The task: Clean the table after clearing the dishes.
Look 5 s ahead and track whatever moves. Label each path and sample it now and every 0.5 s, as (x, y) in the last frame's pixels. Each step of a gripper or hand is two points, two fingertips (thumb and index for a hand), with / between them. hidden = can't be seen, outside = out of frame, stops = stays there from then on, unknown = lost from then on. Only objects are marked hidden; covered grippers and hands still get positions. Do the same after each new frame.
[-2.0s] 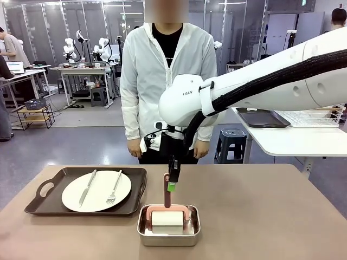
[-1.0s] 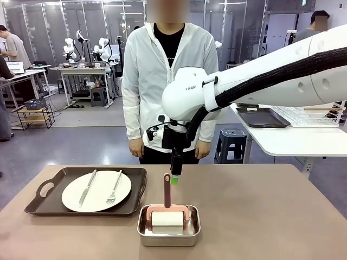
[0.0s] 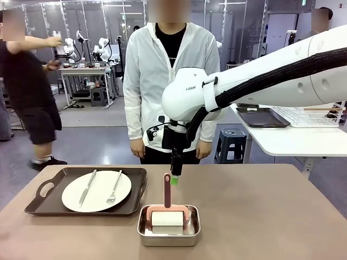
dark brown tray with handles: (89, 191) (89, 191) (89, 191) (89, 191) (89, 191) (89, 191) (89, 191) (91, 190) (99, 186) (140, 171) (202, 144)
white plate: (97, 191) (97, 191) (97, 191) (97, 191) (97, 191) (97, 191) (97, 191) (98, 190) (106, 186) (145, 170) (204, 142)
silver knife: (87, 188) (87, 188) (87, 188) (87, 188) (87, 188) (87, 188) (87, 188) (89, 187) (96, 183) (134, 169) (195, 144)
silver fork: (114, 188) (114, 188) (114, 188) (114, 188) (114, 188) (114, 188) (114, 188) (116, 187) (122, 183) (156, 168) (207, 141)
hand on the left: (144, 154)/(143, 158) (145, 154)/(143, 158) (147, 153)/(145, 157) (149, 153)/(147, 157) (151, 152)/(149, 156) (152, 153)/(150, 156) (132, 156)/(129, 161) (79, 159)/(72, 165) (77, 164)/(69, 169) (107, 159)/(100, 164) (170, 144)/(164, 148)
hand on the right: (197, 155)/(199, 159) (197, 156)/(199, 160) (198, 156)/(201, 160) (201, 155)/(203, 159) (204, 155)/(206, 159) (208, 156)/(210, 160) (198, 158)/(201, 162) (165, 161)/(168, 165) (156, 164)/(160, 170) (174, 152)/(179, 157) (206, 128)/(210, 130)
robot's right gripper: (174, 171)/(173, 184) (174, 171)/(173, 184) (169, 156)/(165, 162) (193, 153)/(195, 144) (244, 172)/(254, 157) (291, 174)/(303, 157) (302, 173)/(314, 156) (300, 174)/(312, 156) (300, 174)/(312, 156) (300, 174)/(312, 156) (306, 179)/(315, 162)

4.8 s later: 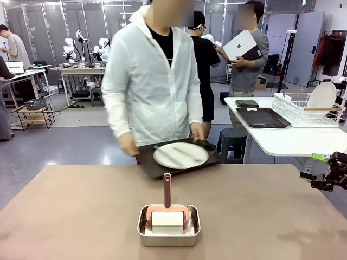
dark brown tray with handles: (178, 158) (238, 123) (254, 112) (261, 115) (263, 117) stops
white plate: (181, 155) (239, 121) (252, 110) (257, 113) (260, 114) stops
silver knife: (169, 157) (234, 124) (253, 112) (260, 115) (263, 117) (263, 117) (263, 117) (263, 114) (261, 102) (259, 90) (258, 88)
silver fork: (187, 154) (237, 120) (250, 109) (256, 112) (259, 114) stops
dark gray cloth: (247, 103) (247, 103) hidden (247, 103) (247, 103) hidden hidden hidden hidden (259, 87) hidden
hand on the left: (138, 152)/(132, 156) (218, 132)/(214, 137) (253, 120)/(249, 125) (261, 120)/(258, 126) (260, 121)/(256, 128) (259, 121)/(257, 126) (260, 119)/(260, 122) (260, 114)/(262, 116) (261, 100)/(262, 104) (262, 87)/(261, 93) (260, 85)/(260, 91)
hand on the right: (196, 139)/(201, 142) (220, 111)/(224, 113) outside outside outside outside outside outside outside outside outside
robot's left gripper: outside outside outside outside outside (52, 121)/(50, 121) (98, 158)/(102, 145) (101, 161)/(104, 147) (111, 164)/(114, 149) (136, 167)/(140, 152) (151, 174)/(154, 161)
robot's right gripper: (300, 174)/(312, 156) (343, 185)/(343, 172) outside stops

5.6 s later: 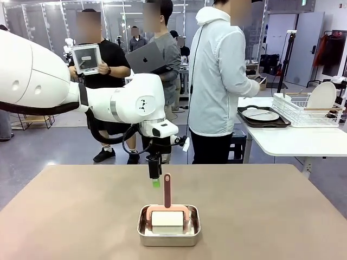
silver knife: (257, 87) (276, 92) (283, 97) stops
silver fork: (260, 114) (260, 114) (260, 114) (260, 114) hidden hidden hidden hidden (275, 72) (279, 85) (284, 99)
pink lint roller: (168, 206) (168, 206) (168, 206) (168, 206) (167, 205) (167, 202) (167, 200) (142, 180) (123, 167) (120, 169) (118, 171)
hand on the left: (259, 84)/(259, 89) (275, 90)/(277, 93) (275, 93)/(277, 96) (263, 106)/(265, 108) (255, 108)/(258, 110) (253, 97)/(254, 100) (250, 86)/(251, 90) (261, 76)/(263, 79) (270, 78)/(272, 80) (268, 97)/(270, 100) (266, 116)/(268, 119)
robot's left gripper: (157, 187)/(160, 175) (158, 189)/(161, 177) (163, 191)/(166, 181) (167, 196)/(169, 189) (167, 195)/(168, 192) (168, 195)/(169, 193) (167, 192)/(168, 190) (138, 156)/(137, 155) (116, 158)/(113, 158) (118, 157)/(115, 158) (110, 161)/(107, 163)

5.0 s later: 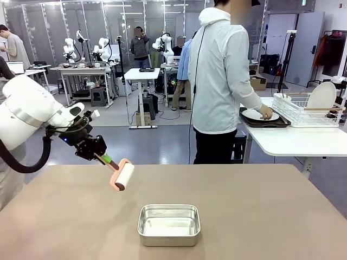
white plate: (260, 115) (254, 106) (248, 97) (247, 91) (253, 89) (259, 86) (278, 86) (305, 88) (313, 95) (312, 100) (313, 100)
pink lint roller: (118, 171) (112, 178) (107, 185) (99, 187) (79, 187) (56, 186) (43, 180) (37, 172) (33, 171) (33, 172) (49, 169)
hand on the left: (266, 116)/(268, 119) (263, 105)/(265, 109) (260, 94)/(261, 98) (257, 88)/(258, 92) (268, 86)/(269, 90) (271, 83)/(272, 87) (283, 81)/(284, 87) (311, 80)/(311, 90) (321, 83)/(319, 94) (314, 92)/(314, 97) (275, 116)/(275, 120)
robot's left gripper: (110, 161)/(107, 163) (108, 174)/(106, 176) (101, 177)/(98, 180) (90, 180)/(88, 183) (70, 180)/(69, 183) (44, 178)/(42, 181) (27, 174)/(24, 176) (24, 159)/(21, 160) (24, 163)/(20, 164) (24, 161)/(20, 163) (38, 158)/(35, 158)

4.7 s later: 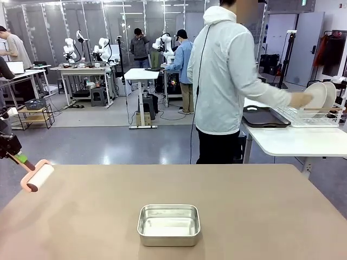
pink lint roller: (33, 172) (59, 167) (91, 172) (132, 180) (154, 184) (158, 189) (162, 194) (165, 200) (168, 206) stops
hand on the left: (310, 96)/(312, 99) (252, 129)/(250, 134) (233, 135)/(229, 140) (232, 133)/(225, 136) (222, 136)/(216, 139) (198, 140)/(194, 144) (177, 145)/(174, 148) (164, 148)/(162, 152) (151, 151)/(149, 155) (150, 154)/(148, 158) (150, 157)/(148, 161)
hand on the right: outside (240, 94)/(245, 94) (241, 97)/(246, 96) (239, 99)/(243, 98) outside outside (214, 130)/(217, 134) (208, 139)/(211, 144) (203, 149)/(205, 153) (207, 158)/(209, 162) (207, 161)/(209, 165)
robot's left gripper: (24, 161)/(20, 163) (52, 154)/(50, 154) (83, 162)/(85, 159) (129, 168)/(131, 164) (158, 176)/(159, 172) (161, 179)/(162, 176) (162, 184)/(163, 180) (167, 192)/(168, 189) (168, 198)/(169, 195) (169, 197)/(169, 194) (169, 199)/(170, 186)

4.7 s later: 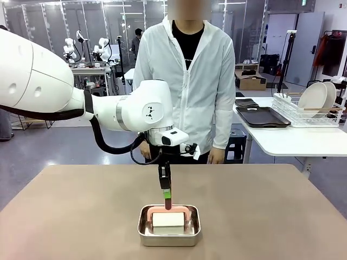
hand on the left: (151, 155)/(149, 159) (149, 159)/(147, 162) (145, 161)/(143, 165) (139, 161)/(137, 165) (136, 162)/(134, 166) (133, 162)/(131, 166) (132, 162)/(131, 166) (133, 162)/(131, 166) (134, 162)/(132, 166) (135, 162)/(133, 166) (137, 161)/(135, 166)
hand on the right: (209, 161)/(211, 165) (205, 161)/(208, 165) (201, 161)/(204, 164) (196, 161)/(199, 165) stops
robot's left gripper: (169, 198)/(169, 193) (168, 196)/(169, 185) (167, 189)/(168, 176) (165, 188)/(166, 174) (166, 188)/(167, 174) (166, 188)/(167, 174) (166, 188)/(167, 174) (166, 188)/(167, 174) (165, 182)/(165, 168) (131, 153)/(128, 152) (71, 140)/(77, 152)

